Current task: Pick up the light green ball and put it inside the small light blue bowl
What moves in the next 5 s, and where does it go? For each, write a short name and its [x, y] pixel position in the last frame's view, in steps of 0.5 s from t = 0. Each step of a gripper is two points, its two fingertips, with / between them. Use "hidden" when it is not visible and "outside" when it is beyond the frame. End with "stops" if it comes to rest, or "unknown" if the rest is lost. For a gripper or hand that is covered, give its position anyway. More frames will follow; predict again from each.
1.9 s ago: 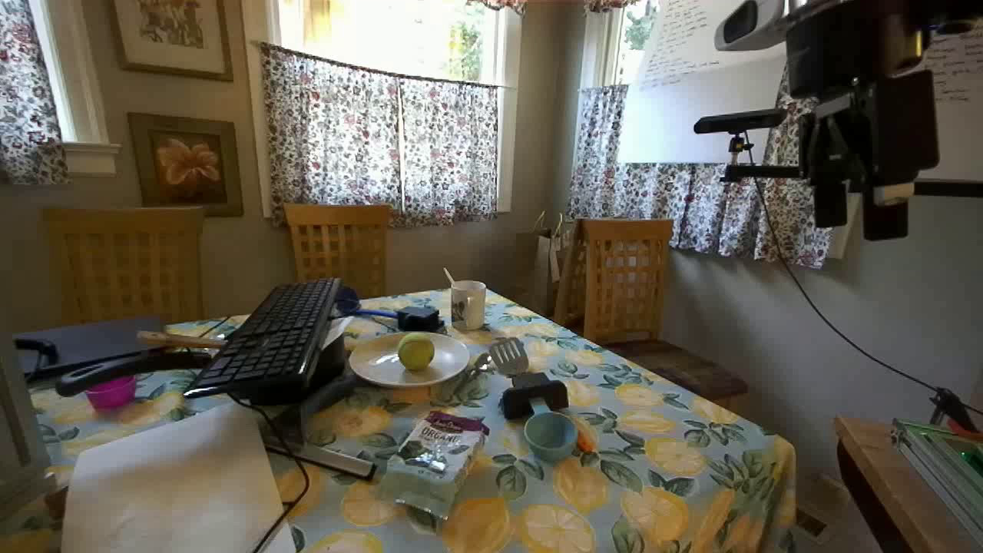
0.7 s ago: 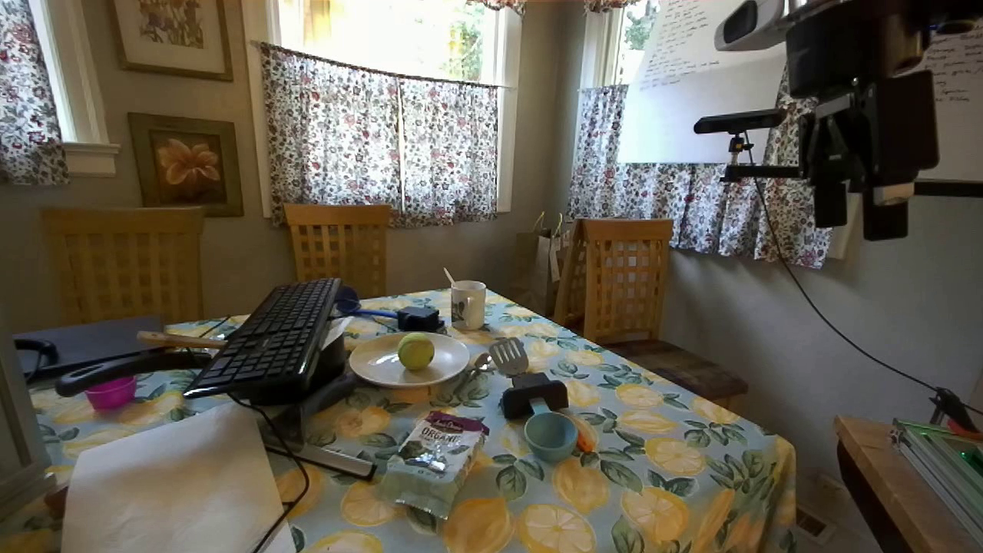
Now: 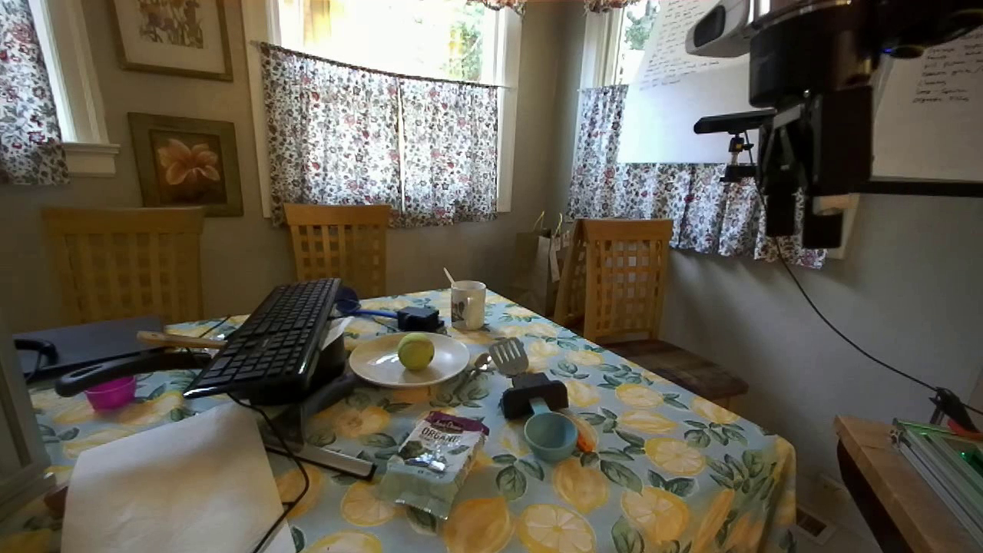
gripper: [779, 234]/[814, 245] [646, 261]/[654, 278] [577, 267]/[565, 285] [487, 264]/[445, 277] [456, 269]/[419, 297] [454, 270]/[421, 300] [451, 272]/[435, 305] [463, 298]/[442, 331] [440, 298]/[415, 330] [440, 311]/[415, 344] [464, 322]/[439, 357]

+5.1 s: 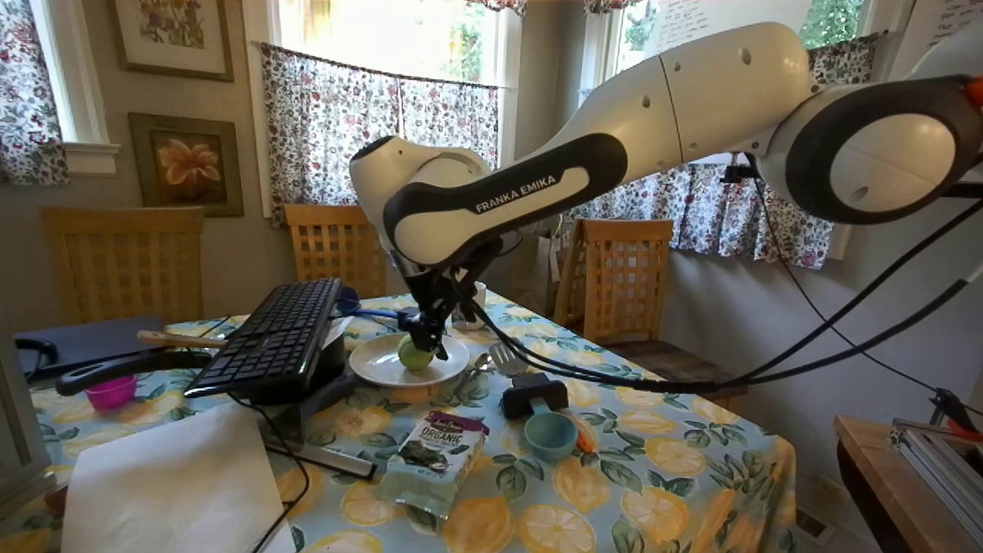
gripper: [470, 320]/[444, 355] [480, 317]/[457, 353] [497, 306]/[479, 342] [497, 306]/[479, 340] [505, 299]/[484, 326] [493, 303]/[475, 329] [462, 310]/[454, 332] [453, 333]/[452, 353] [456, 331]/[456, 354] [456, 330]/[456, 354] [444, 326]/[445, 351]

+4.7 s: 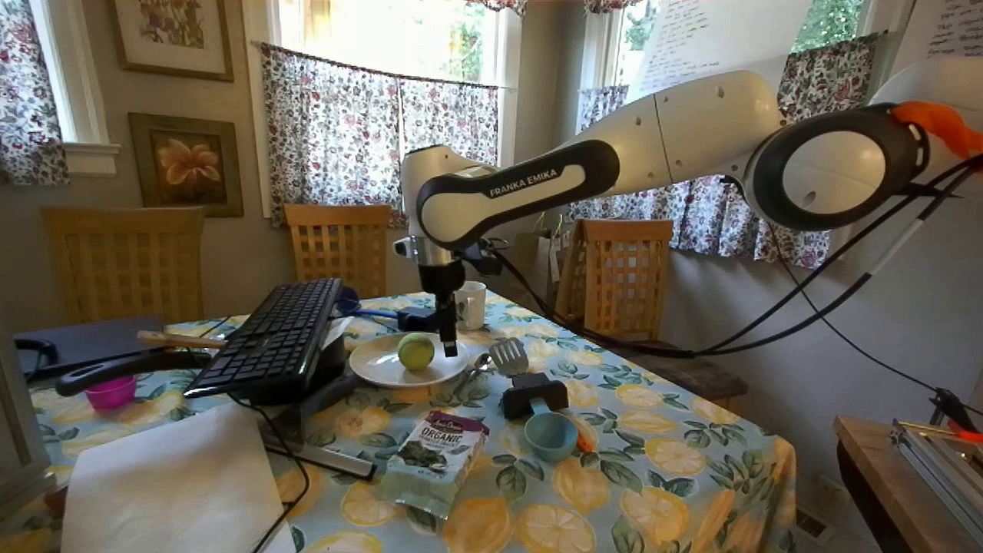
light green ball: [416, 352] [416, 352] [416, 352] [416, 352] [416, 352] [417, 348] [420, 338] [422, 327] [432, 325] [453, 334] [474, 344]
gripper: [452, 330]/[453, 354] [439, 324]/[440, 349] [431, 337]/[434, 361] [431, 337]/[434, 361] [430, 339]/[430, 362] [425, 343]/[423, 362] [421, 340]/[421, 356] [423, 317]/[427, 330] [435, 316]/[439, 329] [431, 337]/[431, 354] [457, 344]/[462, 363]

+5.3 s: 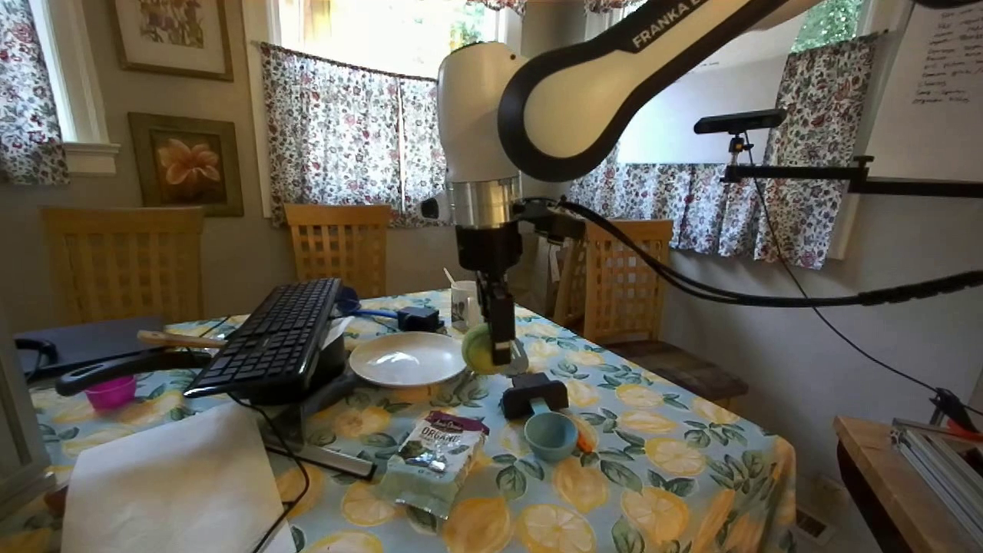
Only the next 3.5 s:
light green ball: [485, 349] [560, 373] [635, 398] [583, 377] [556, 385] [542, 403] [544, 413] [552, 426]
gripper: [493, 339]/[500, 361] [580, 346]/[592, 372] [648, 375]/[670, 412] [586, 360]/[598, 392] [558, 373]/[569, 403] [542, 390]/[558, 419] [542, 398]/[562, 427] [548, 392]/[574, 425]

